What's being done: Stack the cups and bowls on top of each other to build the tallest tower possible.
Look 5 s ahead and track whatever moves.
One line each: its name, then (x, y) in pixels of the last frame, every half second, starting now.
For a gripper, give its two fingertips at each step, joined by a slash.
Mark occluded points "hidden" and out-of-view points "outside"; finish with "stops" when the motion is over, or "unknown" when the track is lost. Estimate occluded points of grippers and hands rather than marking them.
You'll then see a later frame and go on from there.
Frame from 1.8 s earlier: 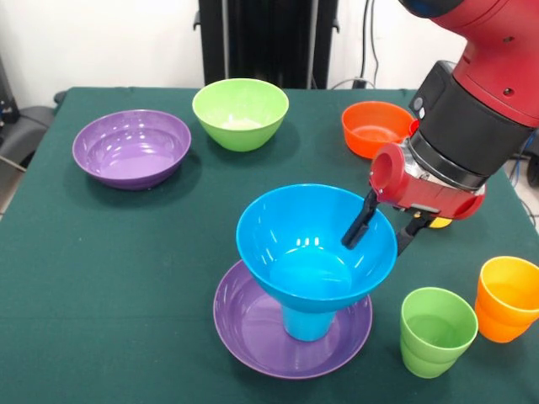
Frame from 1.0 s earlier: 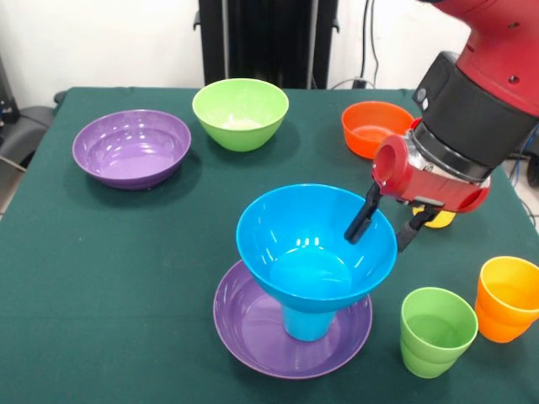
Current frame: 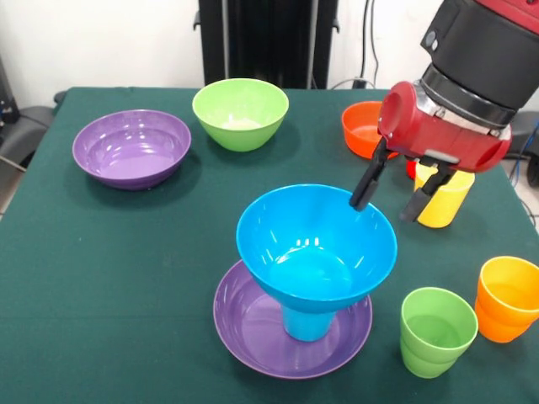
gripper: (404, 221)/(367, 211) (406, 203)/(368, 193) (371, 176)/(329, 167) (292, 167)/(248, 156) (247, 171)/(204, 160) (236, 175)/(197, 165) (235, 170)/(199, 160) (213, 182)/(179, 173) (193, 185)/(163, 175) (196, 163)/(168, 153) (183, 153)/(156, 142)

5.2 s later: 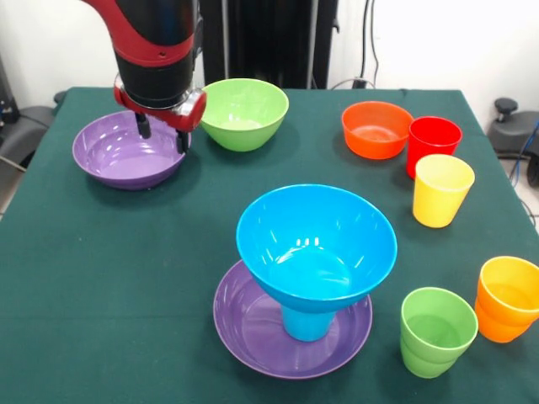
shallow purple bowl: (131, 149) (131, 149) (131, 149) (130, 150) (127, 151) (118, 153) (107, 149) (96, 137) (79, 114) (90, 76) (145, 55)
gripper: (179, 152)/(153, 141) (178, 166)/(152, 155) (180, 197)/(156, 187) (178, 196)/(155, 186) (173, 192)/(157, 185) (151, 182)/(149, 182) (150, 174)/(150, 174) (156, 148)/(156, 148) (147, 125)/(147, 125) (169, 82)/(169, 82) (239, 59)/(239, 59)

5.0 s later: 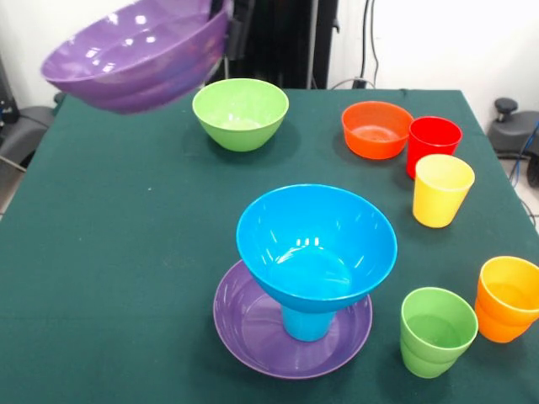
shallow purple bowl: (138, 53) (208, 77) (280, 88) (361, 83) (392, 62) (366, 15) (371, 4) (344, 57) (290, 135) (285, 160) (296, 157)
gripper: (225, 57)/(225, 57) (295, 75)/(295, 75) (372, 90)/(372, 90) (465, 84)/(465, 84) (503, 74)/(503, 74) (462, 43)/(462, 43) (454, 30)/(454, 30) (423, 87)/(423, 87) (363, 157)/(363, 157) (352, 180)/(352, 180) (362, 171)/(362, 171)

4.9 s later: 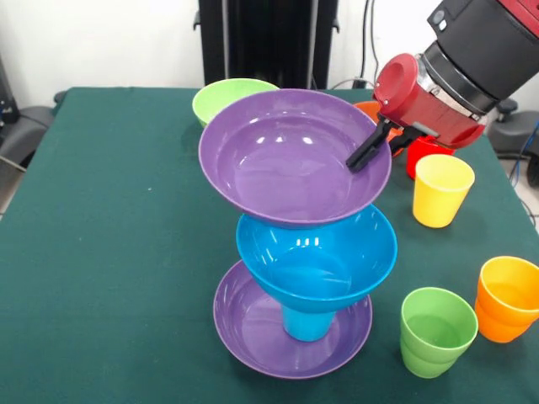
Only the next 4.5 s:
shallow purple bowl: (295, 158) (302, 151) (309, 142) (311, 139) (314, 146) (321, 158) (325, 164) (327, 167) (338, 170) (340, 170)
gripper: (361, 174)/(361, 174) (369, 165)/(369, 165) (378, 158)/(378, 158) (380, 153)/(380, 153) (383, 159)/(383, 159) (387, 171)/(387, 171) (390, 175)/(390, 175) (394, 179)/(394, 179) (407, 181)/(407, 181) (410, 182)/(410, 182)

